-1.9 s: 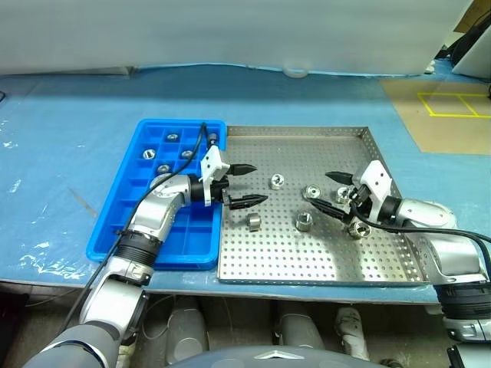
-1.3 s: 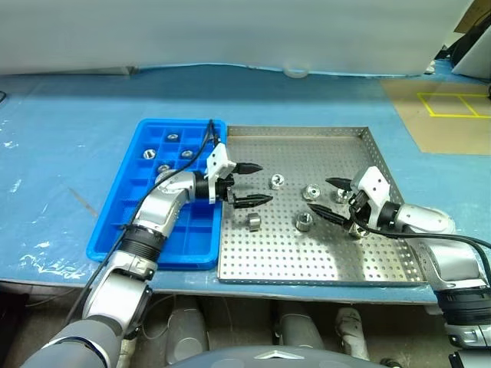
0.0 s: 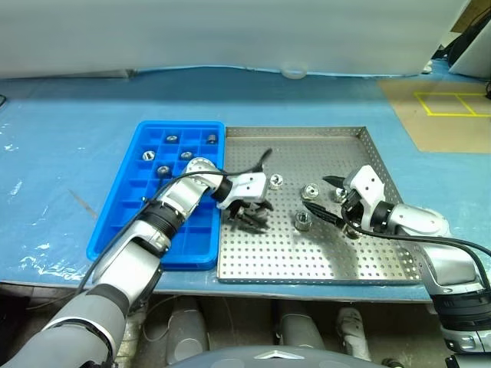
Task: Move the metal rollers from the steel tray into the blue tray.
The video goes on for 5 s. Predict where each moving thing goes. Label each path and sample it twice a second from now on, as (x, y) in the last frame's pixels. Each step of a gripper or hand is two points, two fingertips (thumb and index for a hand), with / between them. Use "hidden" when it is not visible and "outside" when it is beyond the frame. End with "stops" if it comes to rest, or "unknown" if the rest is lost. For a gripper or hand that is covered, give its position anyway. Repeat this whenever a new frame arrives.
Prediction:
metal roller: (254, 215) (227, 188) (185, 177) (153, 171) hidden (139, 191) (125, 196) (125, 196) (127, 195) hidden (190, 169)
metal roller: (275, 182) (281, 183) (288, 185) (294, 187) (296, 188) (278, 182) (267, 179) (263, 173) (231, 160) (177, 178) (159, 200)
metal roller: (303, 222) (309, 224) (316, 227) (321, 229) (323, 230) (305, 222) (295, 218) (296, 218) (304, 222) (325, 231) hidden
metal roller: (311, 192) (317, 195) (325, 198) (331, 200) (335, 201) (312, 192) (302, 189) (302, 189) (305, 189) hidden (370, 217)
metal roller: (341, 195) hidden hidden hidden hidden (344, 195) (333, 189) (333, 189) hidden hidden (401, 231)
metal roller: (355, 230) hidden hidden hidden hidden (357, 229) (348, 224) (348, 224) (351, 225) hidden (414, 272)
left gripper: (273, 209)/(268, 228) (238, 182)/(242, 194) (187, 172)/(197, 176) (147, 166)/(162, 163) (168, 147)/(201, 150) (262, 142)/(282, 160) (273, 166)/(285, 184) (270, 164)/(278, 174) (234, 150)/(246, 157) (171, 167)/(190, 168) (150, 189)/(170, 191)
right gripper: (322, 178)/(302, 202) (301, 167)/(284, 192) (278, 158)/(264, 184) (261, 151)/(249, 178) (274, 150)/(260, 178) (331, 170)/(309, 194) (353, 179)/(325, 199) (333, 169)/(308, 192) (286, 165)/(271, 192) (232, 165)/(228, 196) (221, 172)/(220, 203)

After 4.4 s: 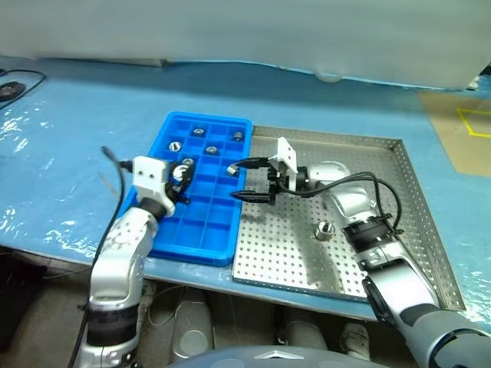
metal roller: hidden (190, 169) (190, 169) hidden (118, 199) (117, 201) (116, 202) hidden hidden hidden (163, 178)
metal roller: (180, 173) (162, 195) hidden hidden (110, 248) (108, 251) (107, 252) hidden hidden hidden hidden
metal roller: (325, 231) hidden (348, 243) (329, 233) (297, 219) (292, 217) (277, 211) (242, 195) (207, 180) (185, 181) (176, 192)
metal roller: hidden (370, 217) hidden hidden (296, 186) (295, 186) (301, 188) (315, 194) (330, 200) (334, 202) (336, 202)
metal roller: hidden (401, 231) (400, 229) hidden (327, 186) (326, 186) (325, 186) hidden hidden hidden hidden
metal roller: hidden (414, 272) hidden hidden (345, 219) (344, 219) (343, 219) hidden hidden hidden hidden
left gripper: (176, 163)/(194, 163) (154, 184)/(174, 186) (169, 172)/(193, 179) (220, 163)/(240, 179) (280, 184)/(290, 207) (300, 203)/(305, 223) (286, 203)/(290, 217) (245, 186)/(255, 197) (205, 170)/(219, 176) (177, 172)/(195, 176) (168, 182)/(188, 185)
right gripper: (234, 164)/(229, 194) (223, 171)/(222, 202) (235, 168)/(232, 198) (276, 169)/(266, 197) (336, 183)/(312, 205) (351, 183)/(323, 203) (336, 175)/(310, 197) (297, 166)/(279, 191) (259, 156)/(249, 185) (250, 159)/(243, 188) (243, 158)/(237, 187)

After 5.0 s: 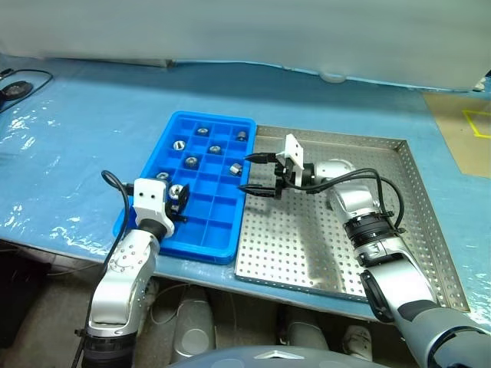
metal roller: (163, 178) hidden (132, 192) (126, 195) (121, 198) (121, 198) (121, 198) (121, 198) (124, 197) stops
metal roller: hidden hidden (121, 239) (116, 243) (112, 246) (112, 246) (111, 247) (112, 246) (114, 245) (117, 245) (111, 243)
metal roller: (176, 192) hidden (153, 212) (148, 216) stops
metal roller: (336, 202) (336, 202) (316, 194) (296, 179) hidden hidden (264, 244) (264, 244) (266, 244) (271, 238) (259, 184)
metal roller: hidden hidden (341, 192) (335, 190) hidden hidden (331, 188) (331, 188) (333, 189) (333, 189) hidden
metal roller: hidden hidden (356, 226) (350, 223) (346, 221) (346, 221) (346, 221) (346, 221) (349, 222) hidden (351, 225)
left gripper: (168, 182)/(188, 185) (183, 169)/(214, 176) (243, 162)/(266, 179) (277, 161)/(293, 184) (282, 164)/(295, 189) (280, 166)/(293, 191) (285, 171)/(294, 198) (282, 221)/(274, 252) (280, 239)/(266, 272) (282, 233)/(276, 247) (265, 176)/(271, 188)
right gripper: (243, 158)/(237, 187) (252, 158)/(245, 187) (303, 161)/(285, 187) (334, 167)/(310, 190) (343, 171)/(316, 194) (343, 173)/(318, 197) (335, 173)/(310, 195) (330, 178)/(306, 200) (318, 211)/(301, 238) (311, 219)/(297, 247) (285, 189)/(276, 219)
human hand: outside outside (330, 166)/(307, 160) (310, 173)/(291, 160) (285, 213)/(266, 204) (282, 244)/(253, 245) outside outside outside outside outside

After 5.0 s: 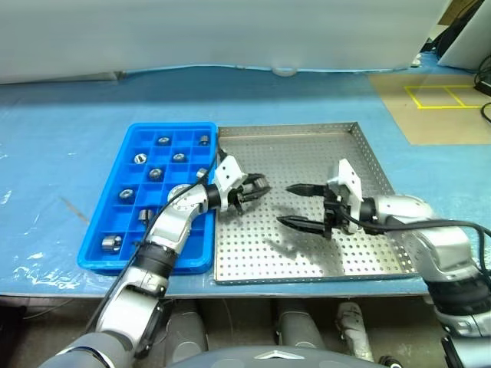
metal roller: (127, 195) (149, 182) hidden (156, 180) (139, 188) (128, 194) (126, 195) (139, 187) (162, 178) (172, 174) (176, 173)
metal roller: (111, 243) (129, 225) (134, 222) (135, 222) (122, 234) (112, 241) (110, 243) hidden hidden hidden hidden
metal roller: (146, 216) hidden hidden hidden (153, 209) (144, 214) (143, 215) hidden (179, 198) (183, 196) (187, 194)
metal roller: (259, 184) (199, 173) (196, 180) (202, 187) hidden (172, 192) hidden (189, 188) (205, 184) (213, 182) (217, 181)
metal roller: hidden (356, 202) hidden hidden hidden (335, 190) (325, 176) (269, 166) (223, 195) (211, 212) (209, 219)
metal roller: (351, 225) (373, 240) hidden (377, 242) (364, 232) (354, 224) (352, 223) (363, 233) (388, 249) (399, 256) (402, 259)
left gripper: (265, 176)/(271, 188) (196, 165)/(209, 172) (192, 173)/(206, 178) (208, 166)/(229, 179) (264, 159)/(279, 179) (280, 162)/(291, 184) (271, 158)/(283, 181) (223, 157)/(240, 176) (185, 182)/(206, 199) (183, 195)/(204, 213) (195, 192)/(213, 213)
right gripper: (285, 189)/(276, 219) (255, 170)/(250, 199) (249, 175)/(245, 203) (256, 171)/(252, 199) (319, 161)/(297, 179) (338, 178)/(316, 186) (332, 169)/(311, 177) (265, 159)/(256, 172) (214, 189)/(215, 208) (207, 196)/(209, 219) (213, 187)/(216, 213)

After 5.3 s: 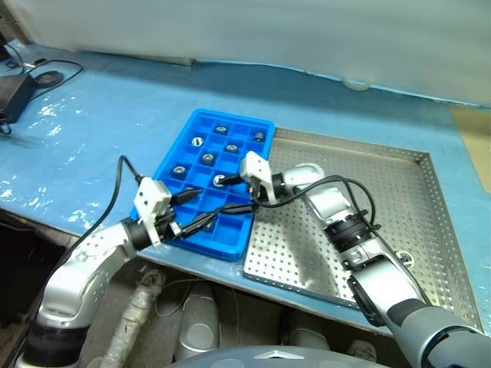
metal roller: (179, 172) (157, 181) (135, 191) (127, 195) (127, 195) (132, 191) (140, 187) (140, 187) (160, 178) (174, 173) (157, 181)
metal roller: hidden hidden (110, 243) (110, 243) (110, 243) hidden hidden hidden hidden (157, 211) (138, 223)
metal roller: (189, 193) hidden (143, 215) (143, 215) (143, 215) hidden hidden hidden (177, 199) (185, 196) hidden
metal roller: (219, 181) hidden hidden hidden hidden hidden hidden hidden (208, 184) (216, 182) hidden
metal roller: (207, 224) hidden hidden hidden hidden hidden (176, 235) (177, 235) (191, 228) (202, 224) (189, 230)
metal roller: (404, 261) hidden (332, 192) (302, 187) (266, 220) (272, 220) (280, 220) (266, 190) (232, 200) (234, 205) (220, 209)
left gripper: (203, 190)/(218, 212) (237, 185)/(249, 208) (267, 184)/(274, 209) (278, 184)/(283, 209) (275, 183)/(279, 209) (258, 183)/(265, 208) (236, 183)/(246, 207) (223, 176)/(236, 199) (185, 186)/(203, 205) (179, 186)/(198, 205) (210, 172)/(227, 194)
right gripper: (217, 182)/(219, 210) (274, 181)/(265, 204) (323, 190)/(306, 210) (339, 199)/(321, 218) (331, 201)/(315, 221) (309, 200)/(297, 221) (281, 199)/(274, 221) (260, 183)/(256, 198) (225, 194)/(227, 211) (221, 191)/(223, 219) (263, 175)/(254, 198)
human hand: outside outside (335, 200)/(322, 186) (311, 189)/(297, 175) (288, 217)/(264, 198) outside outside outside outside outside outside

